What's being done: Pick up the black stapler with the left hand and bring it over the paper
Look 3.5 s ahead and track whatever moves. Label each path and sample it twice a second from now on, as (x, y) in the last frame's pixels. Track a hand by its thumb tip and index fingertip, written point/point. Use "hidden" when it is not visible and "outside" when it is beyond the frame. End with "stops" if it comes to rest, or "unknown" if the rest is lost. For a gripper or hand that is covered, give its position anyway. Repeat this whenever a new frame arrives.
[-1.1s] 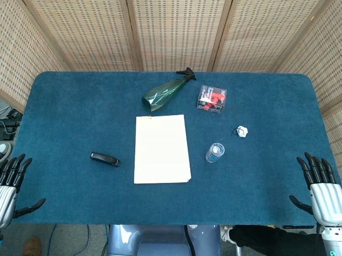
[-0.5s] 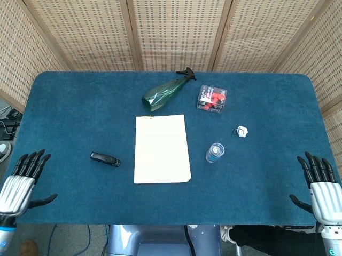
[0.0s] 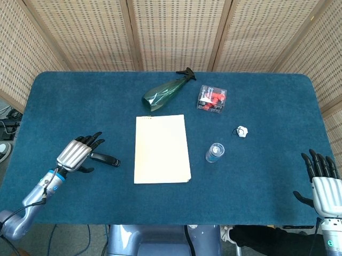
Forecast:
black stapler: (105, 159) (105, 159) (105, 159) (105, 158) (105, 156) (115, 150) (146, 148) (154, 154)
left robot hand: (94, 169)/(104, 140) (102, 167)/(110, 147) (107, 167)/(113, 150) (108, 165)/(114, 151) (108, 163)/(113, 149) (120, 156)/(124, 143) (150, 154)/(157, 140) (157, 161)/(166, 146)
right robot hand: (294, 192)/(302, 154) (295, 191)/(304, 154) (294, 192)/(302, 154) (294, 192)/(302, 154) (294, 192)/(302, 154) (295, 192)/(304, 154) (298, 190)/(307, 153) (300, 190)/(311, 153)

